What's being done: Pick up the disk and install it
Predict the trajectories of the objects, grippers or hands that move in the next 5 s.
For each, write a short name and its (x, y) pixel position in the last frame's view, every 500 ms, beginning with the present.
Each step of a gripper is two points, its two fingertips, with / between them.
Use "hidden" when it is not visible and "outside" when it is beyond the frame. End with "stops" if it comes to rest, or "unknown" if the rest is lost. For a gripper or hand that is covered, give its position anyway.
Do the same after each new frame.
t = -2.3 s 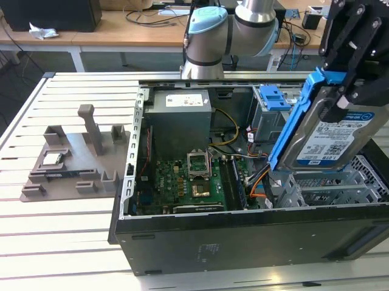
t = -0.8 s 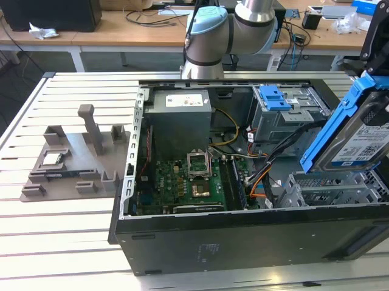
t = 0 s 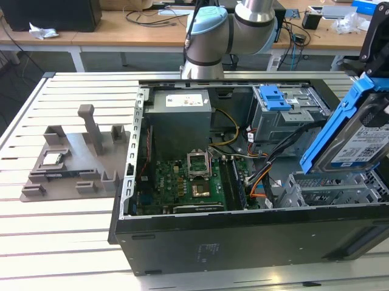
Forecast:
hard disk in blue caddy: (367, 126) (366, 128) (363, 132) (362, 134) (362, 135) (360, 136) (359, 137) (356, 140) (353, 142) (351, 146) (347, 150)
gripper: (352, 107)/(364, 123) (351, 109)/(363, 125) (348, 114)/(359, 130) (346, 115)/(357, 131) (346, 116)/(356, 130) (345, 117)/(355, 132) (343, 119)/(353, 133) (342, 121)/(352, 135) (339, 123)/(349, 137) (336, 127)/(346, 142) (333, 132)/(342, 146)

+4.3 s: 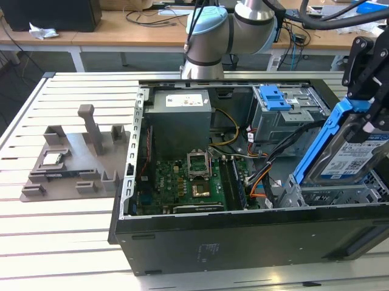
hard disk in blue caddy: (352, 144) (348, 148) (345, 153) (342, 158) (338, 162) (333, 170) (327, 181) (321, 191) (315, 201) (312, 205) (312, 205)
gripper: (337, 126)/(347, 140) (334, 130)/(344, 144) (331, 136)/(340, 150) (328, 140)/(337, 154) (327, 143)/(335, 157) (326, 144)/(334, 158) (324, 140)/(336, 161) (327, 148)/(332, 155) (329, 151)/(329, 152) (329, 151)/(329, 152) (341, 150)/(342, 151)

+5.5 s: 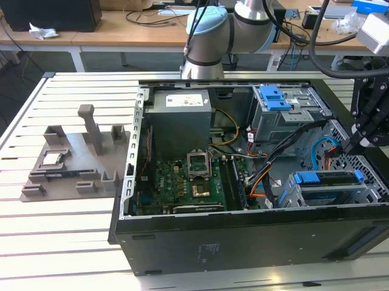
gripper: (346, 151)/(346, 151) (347, 152)/(347, 152) (347, 152)/(347, 152) (347, 152)/(347, 152) (345, 149)/(349, 156) (342, 144)/(353, 160) (345, 138)/(355, 153) (340, 141)/(349, 155) (339, 142)/(348, 156) (339, 142)/(348, 156) (340, 146)/(345, 154)

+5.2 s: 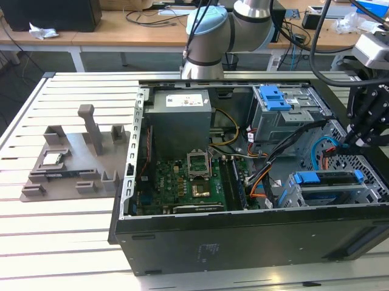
multicoloured SATA power cable: (329, 156) (329, 157) (329, 158) (329, 161) (329, 162) stops
gripper: (342, 148)/(344, 151) (342, 149)/(344, 152) (346, 155)/(348, 158) (343, 160)/(345, 164) (340, 164)/(342, 167) (339, 167)/(341, 170) (338, 167)/(340, 170) (338, 167)/(340, 171) stops

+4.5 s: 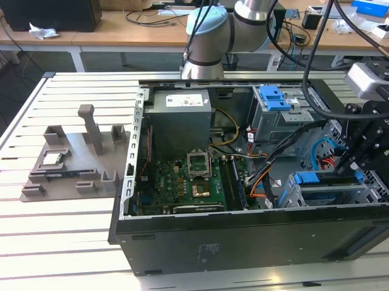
gripper: (336, 170)/(338, 173) (336, 169)/(338, 173) (339, 161)/(343, 168) (346, 156)/(346, 156) (353, 146)/(353, 146) (353, 145)/(353, 145) (351, 142)/(355, 148) (349, 139)/(358, 152) (335, 146)/(343, 159) (335, 146)/(343, 159) (336, 150)/(340, 156)

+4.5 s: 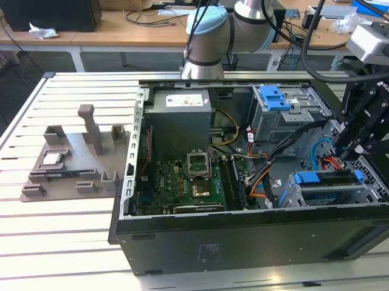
gripper: (335, 146)/(343, 159) (336, 150)/(340, 156) (338, 153)/(338, 153) (338, 158)/(338, 158) (336, 161)/(336, 161) (336, 163)/(336, 164) (336, 167)/(336, 167) (334, 170)/(334, 170) (333, 172)/(333, 172) stops

